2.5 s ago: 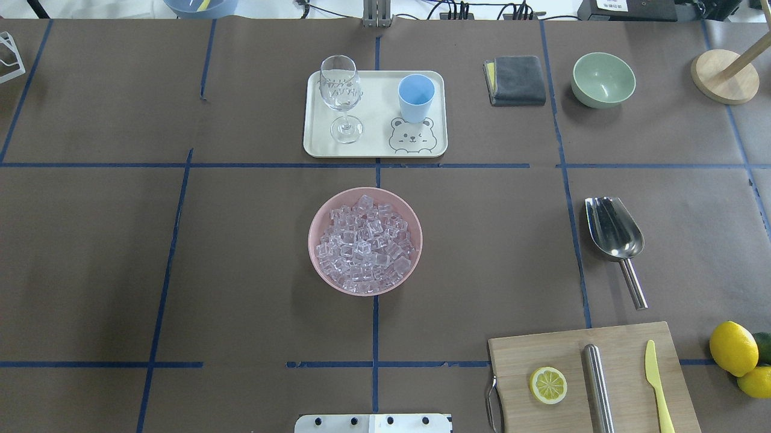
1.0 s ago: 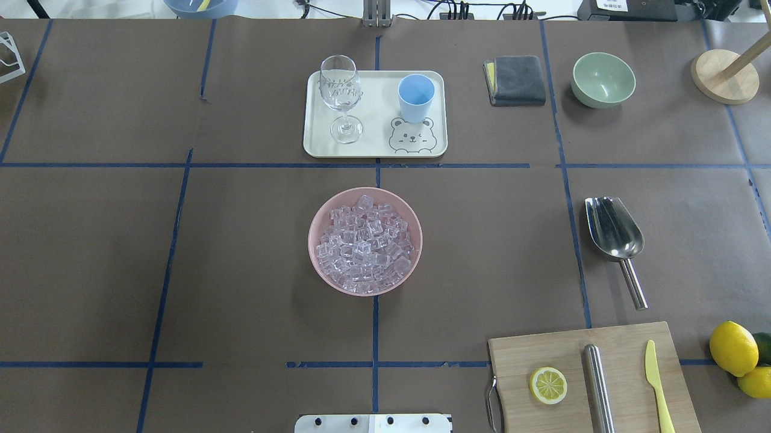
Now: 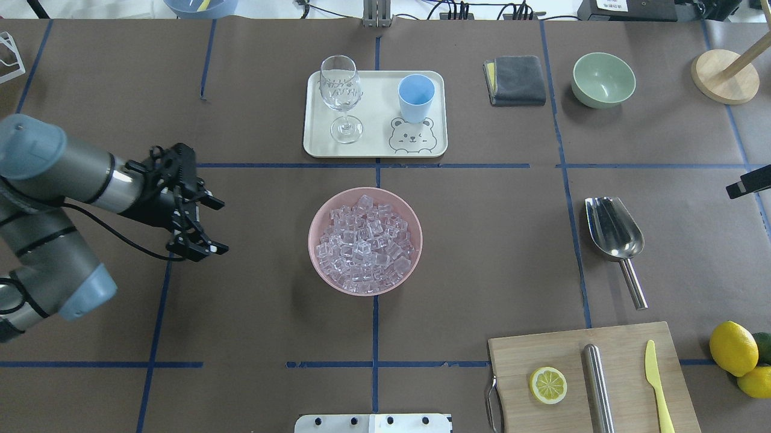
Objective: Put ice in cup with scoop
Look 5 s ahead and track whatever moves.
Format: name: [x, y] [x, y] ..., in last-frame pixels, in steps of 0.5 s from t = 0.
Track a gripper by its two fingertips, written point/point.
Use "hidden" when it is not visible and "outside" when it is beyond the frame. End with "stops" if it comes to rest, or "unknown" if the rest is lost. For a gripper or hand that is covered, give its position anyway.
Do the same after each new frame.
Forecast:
metal scoop: [617, 244] [617, 244] [617, 244] [617, 244] [617, 244] [616, 242] [613, 236] [584, 235] [513, 241] [453, 246] [442, 244]
robot's left gripper: [219, 210]/[221, 250] [286, 246]/[287, 289] [301, 252]/[301, 295] [302, 246]/[304, 289] [303, 246]/[305, 289] [303, 245]/[305, 289] [304, 245]/[306, 288] [307, 243]/[309, 287] [303, 232]/[305, 276] stops
robot's right gripper: [730, 194]/[770, 186] [661, 230]/[702, 224] [625, 275]/[672, 271] [608, 283]/[655, 280] [603, 278]/[647, 275] [615, 282]/[628, 282] [623, 279]/[633, 277] [607, 276]/[617, 270] [523, 270]/[533, 262] [479, 287]/[488, 278] [473, 284]/[480, 272]

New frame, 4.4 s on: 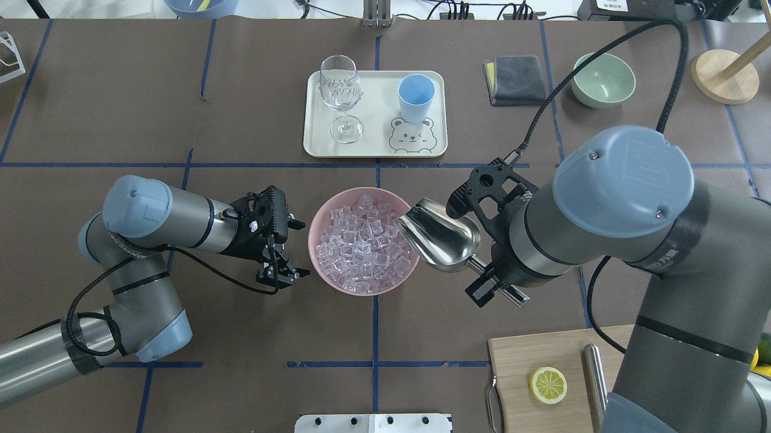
metal scoop: [455, 247] [444, 245] [433, 243] [422, 241] [413, 235] [406, 239] [396, 244] [396, 245] [406, 248] [392, 244] [390, 241]
robot's right gripper: [483, 285]/[492, 277] [472, 285]/[480, 274] [470, 268]/[477, 255] [466, 255]/[471, 242] [458, 250]/[462, 237] [445, 255]/[450, 243] [434, 261]/[439, 249] [432, 259]/[437, 248] [445, 267]/[449, 256] [435, 262]/[440, 252] [439, 260]/[443, 251]

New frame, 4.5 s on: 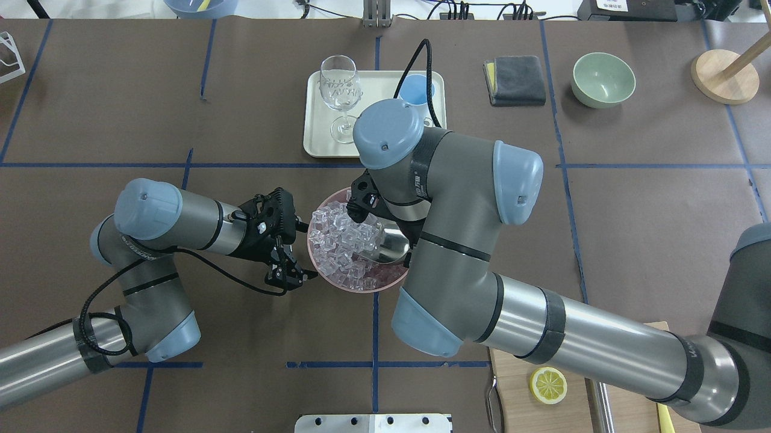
metal scoop: [390, 244] [390, 241] [390, 237] [390, 233] [392, 238] [394, 241] [416, 217] [437, 193] [446, 160] [444, 120] [453, 115]
robot's right gripper: [436, 261]/[440, 251] [439, 260]/[444, 251] [436, 259]/[440, 249] [431, 259]/[436, 249] [433, 265]/[438, 255] [432, 270]/[438, 260] [431, 269]/[437, 260] [460, 241]/[467, 233] [481, 198]/[490, 192] [468, 159]/[477, 154] [478, 154]/[486, 149]

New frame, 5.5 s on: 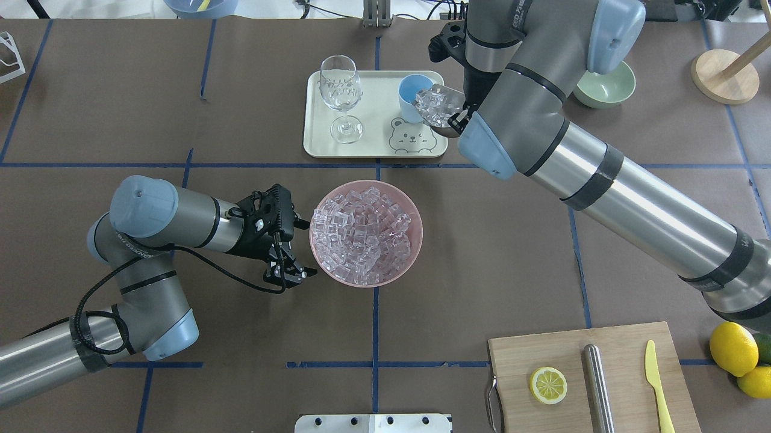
metal scoop: [451, 115] [447, 108] hidden hidden hidden hidden [582, 164] [608, 204] [622, 233] [619, 244] [621, 244]
robot's left gripper: [308, 231]/[312, 273] [309, 231]/[312, 274] [309, 233]/[312, 276] [309, 234]/[313, 277] [307, 234]/[311, 277] [306, 231]/[310, 274] [304, 230]/[309, 272] [304, 230]/[309, 272] [304, 229]/[309, 271] [303, 228]/[308, 270] [279, 206]/[286, 248]
robot's right gripper: [476, 148]/[485, 143] [474, 137]/[483, 132] [483, 137]/[492, 131] [486, 124]/[494, 118] [499, 131]/[507, 125] [544, 163]/[554, 158] [582, 204]/[594, 204] [606, 246]/[617, 246] [620, 274]/[631, 275] [605, 282]/[639, 284] [603, 264]/[653, 267]

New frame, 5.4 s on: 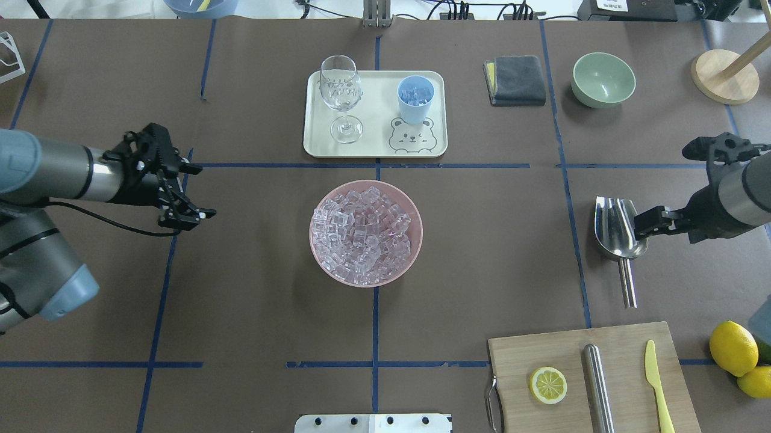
robot's left gripper: [198, 173]/[210, 213] [68, 127]/[90, 168] outside outside outside outside outside outside outside outside outside
robot's right gripper: [638, 235]/[688, 238] [698, 208]/[747, 207] [706, 209]/[754, 207] [707, 211]/[754, 207] [716, 207]/[761, 200] [765, 184]/outside outside outside outside outside outside

